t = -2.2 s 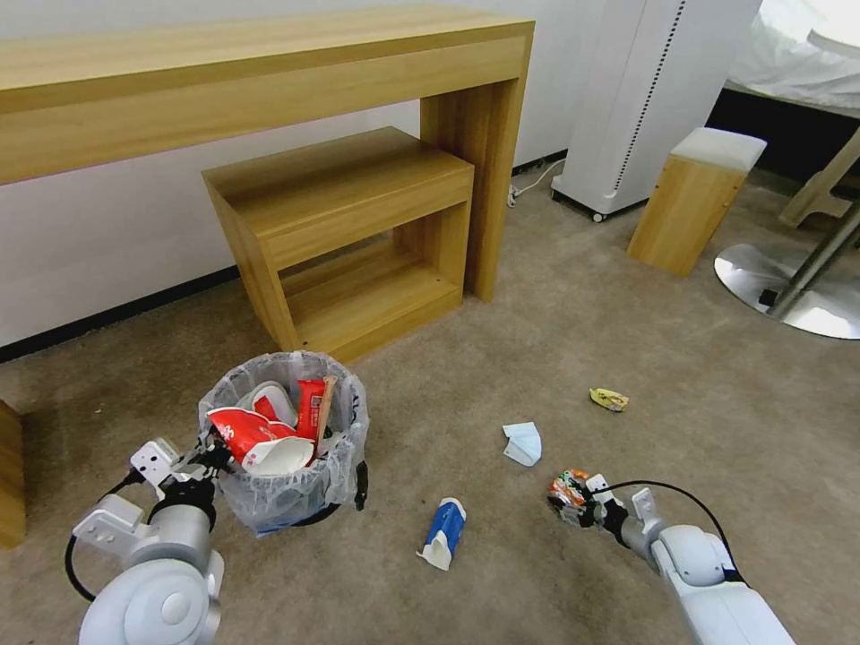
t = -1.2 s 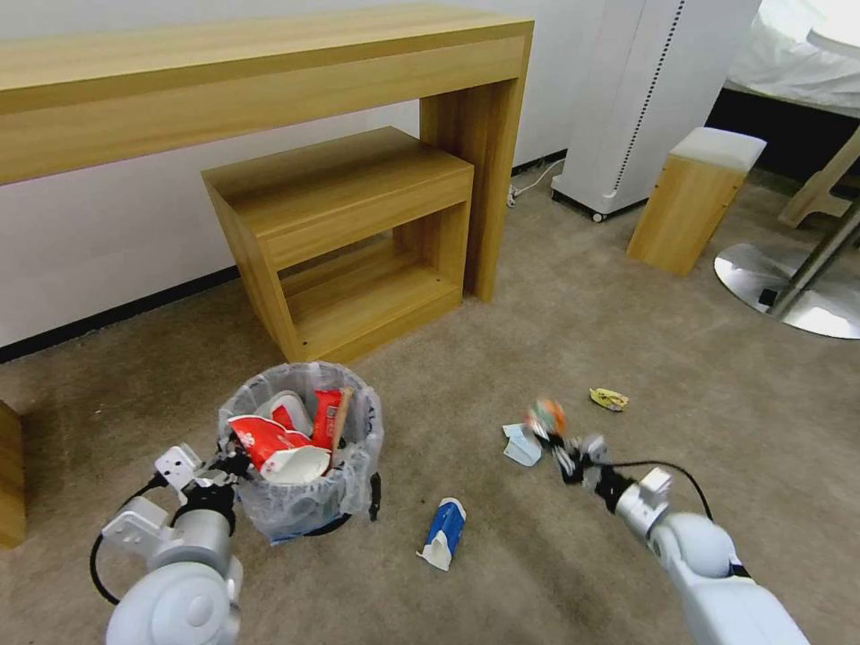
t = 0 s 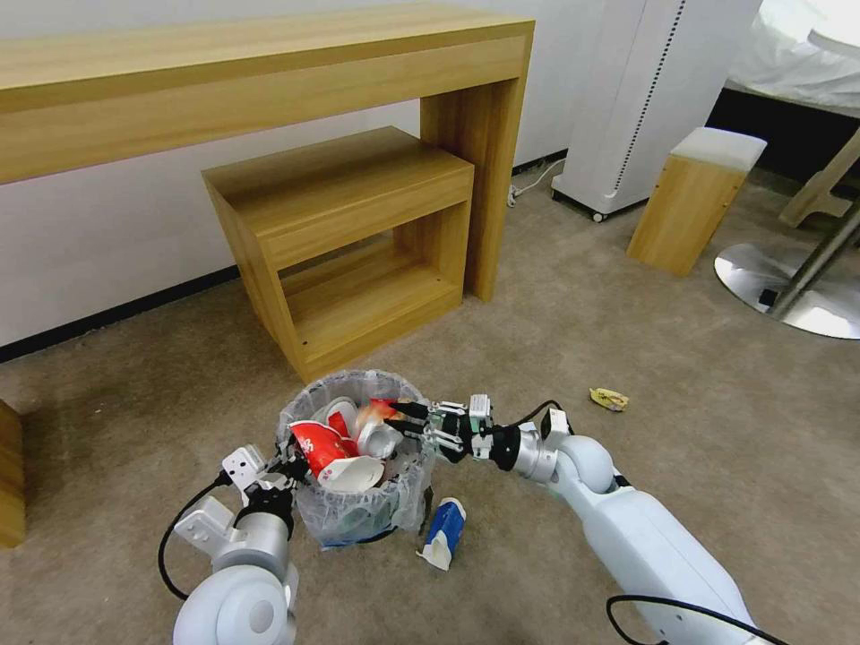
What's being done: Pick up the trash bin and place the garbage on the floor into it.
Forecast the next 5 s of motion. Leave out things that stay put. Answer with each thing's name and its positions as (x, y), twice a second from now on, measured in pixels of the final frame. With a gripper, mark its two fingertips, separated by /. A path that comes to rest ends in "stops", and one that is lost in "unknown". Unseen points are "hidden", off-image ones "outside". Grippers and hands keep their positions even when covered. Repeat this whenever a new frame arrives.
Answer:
trash bin with plastic liner: (356, 457) (331, 449) (280, 436) (259, 437) (264, 442) (270, 442) (271, 444) (273, 446) (285, 449) (337, 455) (369, 455)
crushed orange soda can: (376, 430) (354, 440) (308, 430) (290, 432) (297, 437) (303, 437) (305, 439) (307, 440) (317, 444) (367, 453) (397, 455)
blue paper cup: (443, 533) (443, 533) (443, 533) (443, 533) (443, 533) (443, 533) (441, 533) (446, 533) (454, 469) (436, 379) (412, 365)
robot's left gripper: (299, 435)/(301, 434) (270, 429)/(271, 428) (206, 418)/(208, 417) (186, 421)/(188, 420) (198, 426)/(200, 424) (205, 426)/(207, 424) (207, 426)/(209, 425) (210, 428)/(211, 426) (212, 428)/(214, 427) (287, 440)/(288, 439) (308, 427)/(310, 426)
robot's right gripper: (396, 409)/(391, 426) (473, 327)/(441, 356) (638, 339)/(582, 348) (633, 369)/(577, 376) (545, 435)/(501, 431) (478, 505)/(436, 494) (458, 525)/(422, 517) (456, 527)/(444, 525) (465, 512)/(465, 512) (448, 332)/(448, 332) (409, 356)/(408, 356)

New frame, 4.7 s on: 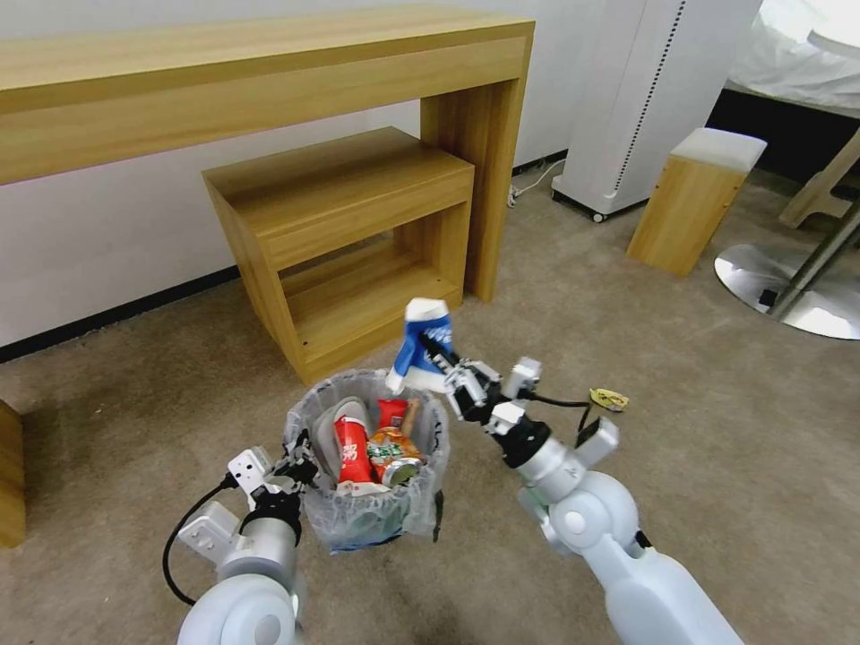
trash bin with plastic liner: (367, 458) (371, 453) (354, 448) (321, 446) (285, 446) stops
crushed orange soda can: (395, 457) (398, 454) (381, 449) (351, 446) (319, 445) (318, 444) (318, 445) (321, 443) stops
blue paper cup: (422, 348) (405, 376) (382, 389) (353, 390) (321, 390) stops
light blue face mask: hidden (523, 443) (523, 443) (523, 443) (523, 443) (521, 443) (513, 441) (513, 458) (519, 492) (527, 528) (527, 528)
yellow snack wrapper: (609, 399) (609, 399) (609, 399) (609, 399) (609, 399) (607, 399) (598, 396) (600, 408) (610, 436) (621, 466) (621, 466)
robot's left gripper: (306, 435)/(307, 434) (307, 427)/(309, 426) (297, 426)/(299, 425) (247, 429)/(249, 428) (222, 425)/(224, 424) stops
robot's right gripper: (423, 339)/(423, 339) (412, 356)/(405, 359) (462, 342)/(432, 356) (676, 330)/(615, 329) (747, 361)/(679, 357) (756, 362)/(687, 357) (751, 359)/(682, 356) (736, 359)/(670, 357) (731, 359)/(666, 356) (664, 410)/(609, 407) (586, 492)/(546, 511)

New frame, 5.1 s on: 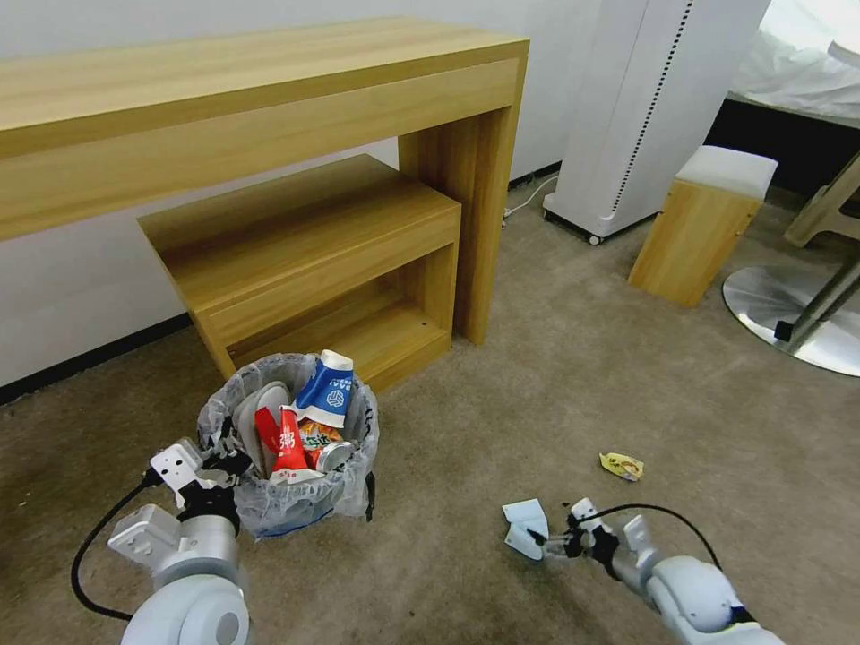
trash bin with plastic liner: (289, 443) (298, 447) (300, 449) (313, 454) (368, 470) (393, 466) (378, 461) (352, 452) (347, 450) stops
crushed orange soda can: (327, 445) (333, 447) (335, 450) (347, 456) (396, 472) (419, 469) (403, 462) (380, 453) (375, 451) stops
blue paper cup: (327, 390) (335, 392) (336, 395) (349, 402) (400, 419) (421, 412) (405, 405) (382, 396) stops
light blue face mask: (527, 528) (527, 528) (524, 504) (507, 461) (445, 376) (422, 420) (414, 422) (393, 416) (388, 414) stops
yellow snack wrapper: (621, 466) (621, 466) (621, 466) (621, 466) hidden (621, 466) (621, 466) (621, 466) (621, 466) (608, 460) (602, 458)
robot's left gripper: (228, 423)/(230, 422) (238, 425)/(240, 424) (238, 427)/(240, 425) (252, 435)/(254, 433) (324, 450)/(326, 449) (337, 441)/(339, 440) (322, 438)/(324, 437) (289, 431)/(291, 430) stops
robot's right gripper: (567, 506)/(530, 531) (555, 517)/(528, 537) (537, 517)/(529, 523) (503, 443)/(503, 443) (447, 360)/(447, 360) (442, 398)/(442, 399) (499, 355)/(478, 382) (693, 317)/(628, 329) (711, 346)/(645, 353) (702, 344)/(637, 352) (691, 345)/(629, 353)

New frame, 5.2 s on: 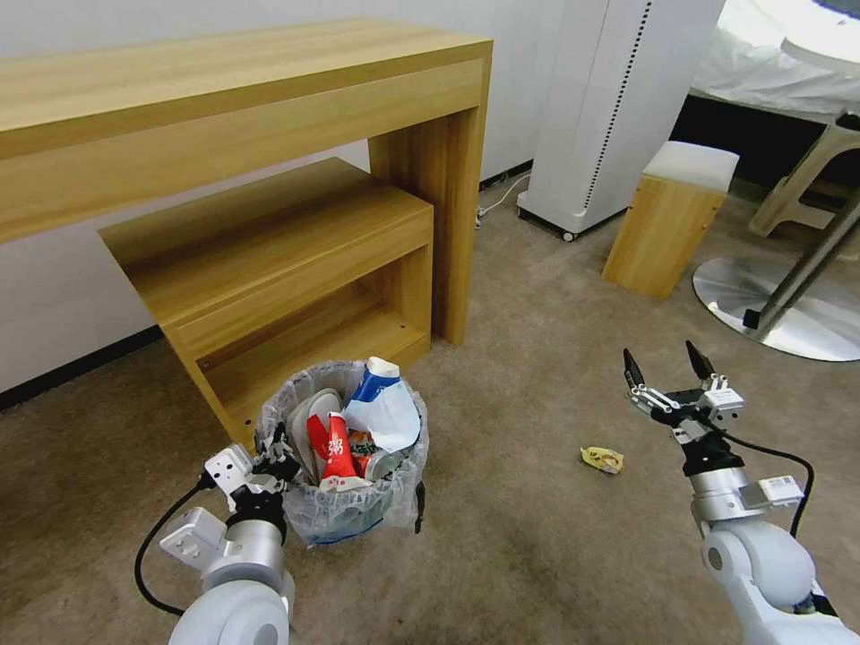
trash bin with plastic liner: (343, 451) (343, 454) (342, 454) (342, 454) (345, 454) (350, 457) (384, 471) (420, 486) (430, 491) (413, 482) (386, 471)
crushed orange soda can: (371, 453) (374, 456) (374, 457) (374, 458) (378, 457) (381, 460) (411, 478) (447, 496) (458, 502) (439, 490) (408, 475)
blue paper cup: (375, 395) (378, 398) (378, 398) (378, 398) (382, 398) (385, 401) (416, 417) (454, 434) (464, 439) (443, 429) (412, 420)
light blue face mask: (383, 415) (386, 418) (383, 415) (382, 412) (386, 411) (389, 415) (421, 431) (459, 452) (470, 462) (450, 451) (417, 438)
yellow snack wrapper: (602, 460) (618, 509) (618, 509) (619, 509) (622, 509) (598, 456) (512, 386) (450, 383) (421, 451) (384, 492) (359, 482)
robot's left gripper: (281, 429)/(283, 428) (284, 432)/(286, 431) (282, 433)/(284, 432) (283, 431)/(285, 430) (286, 432)/(288, 431) (288, 432)/(290, 431) (316, 445)/(318, 444) (375, 461)/(376, 460) (375, 463)/(377, 462) (353, 449)/(354, 448) (330, 453)/(331, 452)
robot's right gripper: (688, 345)/(626, 353) (682, 351)/(621, 361) (668, 440)/(620, 462) (656, 489)/(617, 513) (647, 505)/(629, 515) (631, 487)/(631, 487) (528, 380)/(528, 381) (445, 390)/(445, 390) (460, 410)/(456, 425) (519, 317)/(493, 352) (611, 310)/(564, 339)

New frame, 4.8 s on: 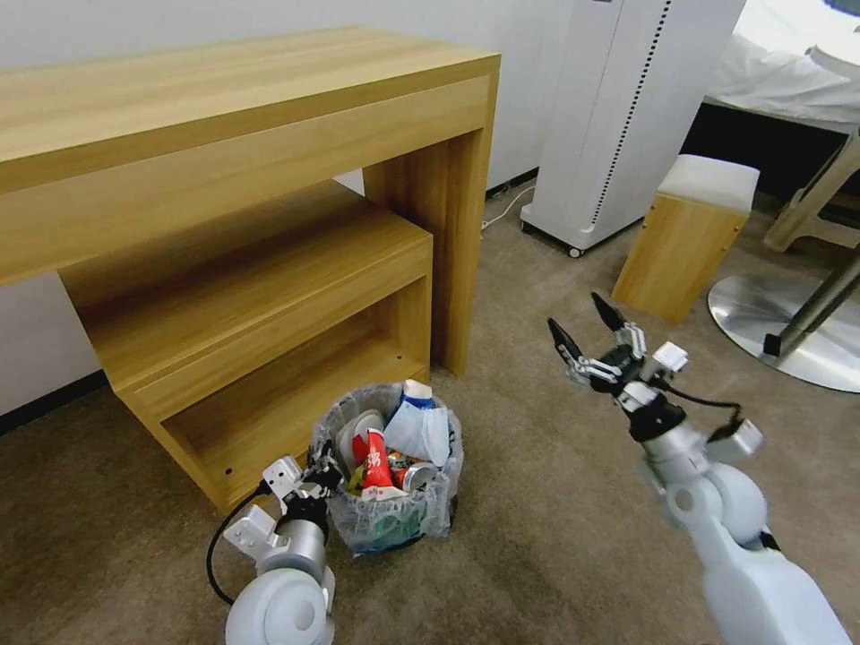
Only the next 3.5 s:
crushed orange soda can: (410, 470) (406, 481) (413, 486) stops
blue paper cup: (414, 415) (408, 427) (411, 431) stops
light blue face mask: (419, 433) (414, 445) (419, 450) stops
yellow snack wrapper: (359, 477) (359, 490) (363, 495) stops
robot's left gripper: (330, 447)/(332, 446) (333, 461)/(334, 460) (324, 471)/(339, 460) (266, 421)/(325, 411) (244, 356)/(324, 374) (249, 365)/(323, 369) stops
robot's right gripper: (597, 299)/(553, 326) (603, 315)/(556, 346) (600, 319)/(552, 349) (639, 330)/(580, 348) (669, 342)/(604, 358) (723, 343)/(650, 350) stops

